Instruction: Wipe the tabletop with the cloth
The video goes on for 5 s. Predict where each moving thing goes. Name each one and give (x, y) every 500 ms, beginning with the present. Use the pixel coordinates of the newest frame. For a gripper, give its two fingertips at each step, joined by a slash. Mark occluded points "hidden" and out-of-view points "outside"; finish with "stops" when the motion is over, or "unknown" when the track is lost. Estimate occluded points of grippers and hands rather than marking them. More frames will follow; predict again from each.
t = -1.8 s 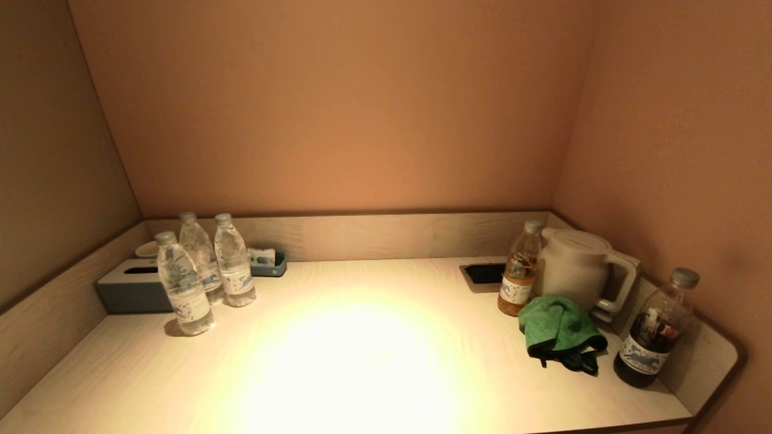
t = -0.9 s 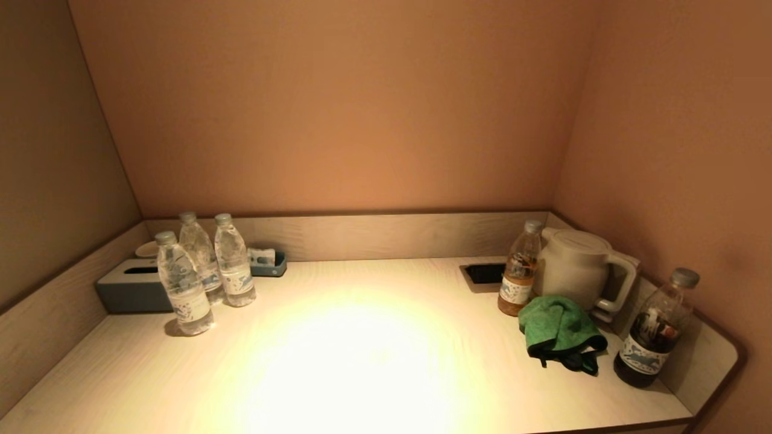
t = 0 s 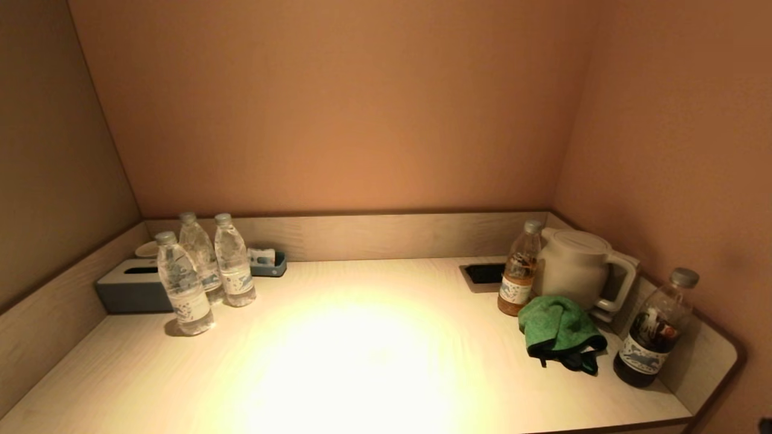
green cloth: (562, 333) (562, 333) (564, 333) (564, 333) (564, 333) (564, 333) (564, 334) (562, 336) (535, 317) (480, 291) (417, 287)
robot's right gripper: (758, 413)/(759, 413) (613, 299)/(613, 299) (547, 304)/(547, 304) (543, 322)/(543, 322) (534, 319)/(561, 322) (536, 300)/(579, 307) (530, 313)/(578, 321) (537, 330)/(560, 334) (529, 311)/(537, 312) (485, 271)/(494, 271) (407, 272)/(416, 270)

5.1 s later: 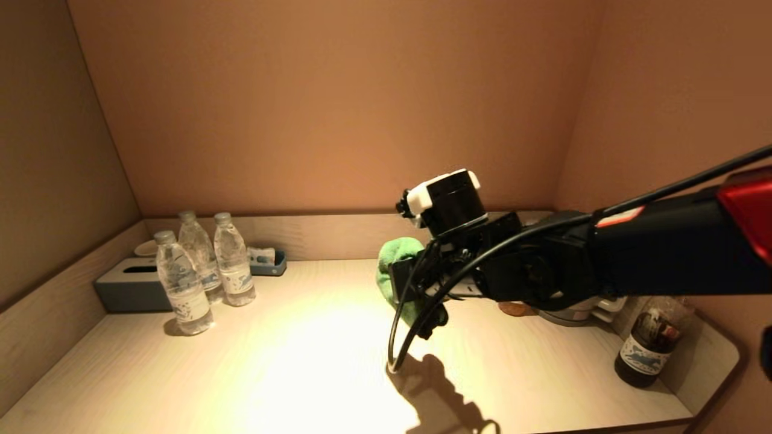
green cloth: (410, 287) (382, 312) (372, 339) (367, 357) (362, 369) (356, 377) (393, 351) (415, 336) (410, 339) (339, 388) (343, 387)
robot's right gripper: (399, 274)/(408, 272) (370, 294)/(379, 291) (357, 324)/(365, 321) (352, 350)/(359, 346) (340, 377)/(347, 373) (342, 371)/(349, 367) (378, 338)/(385, 336) (416, 319)/(423, 318) (393, 331)/(400, 329) (330, 372)/(338, 368) (340, 370)/(348, 366)

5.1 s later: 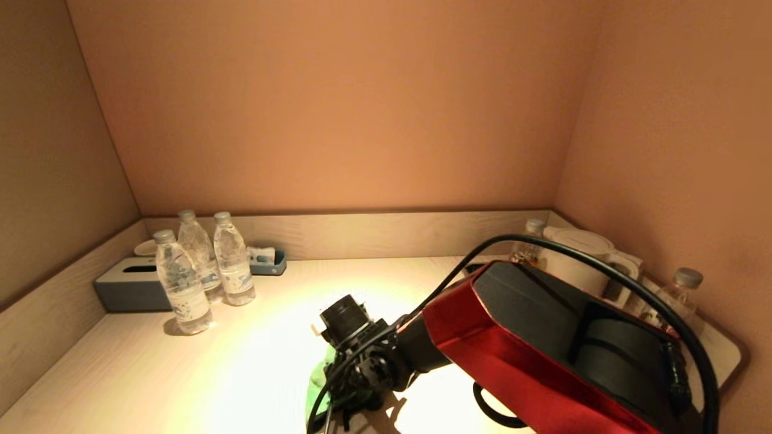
green cloth: (344, 387) (401, 346) (405, 341) (349, 386) (341, 399) (382, 360) (420, 336) (438, 305) (520, 288) (549, 300) (565, 316)
robot's right gripper: (346, 366)/(353, 362) (398, 329)/(405, 327) (394, 332)/(401, 330) (335, 373)/(343, 369) (336, 375)/(344, 371) (389, 342)/(396, 340) (415, 315)/(423, 314) (430, 287)/(439, 286) (520, 269)/(530, 270) (556, 281)/(565, 283) (559, 292)/(568, 294)

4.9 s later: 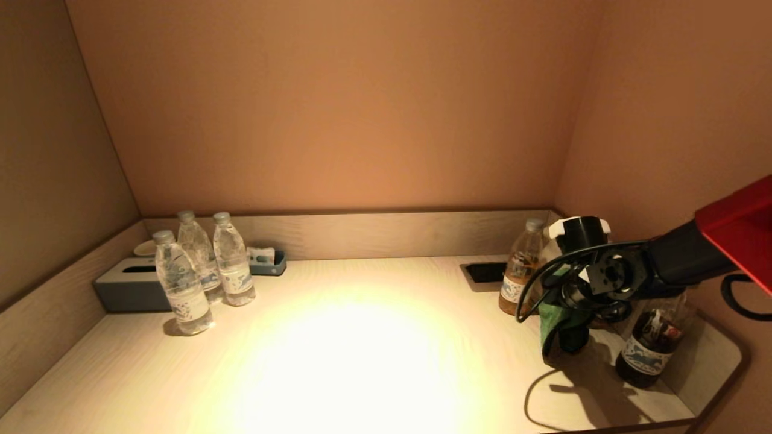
green cloth: (564, 315) (568, 325) (570, 335) (568, 344) stops
robot's right gripper: (558, 292)/(568, 293) (563, 302)/(572, 303) (568, 314)/(578, 315) (550, 316)/(583, 319) (541, 303)/(591, 309) (551, 273)/(562, 274) (573, 235)/(574, 235) (663, 213)/(664, 213) (746, 220)/(747, 220) outside outside

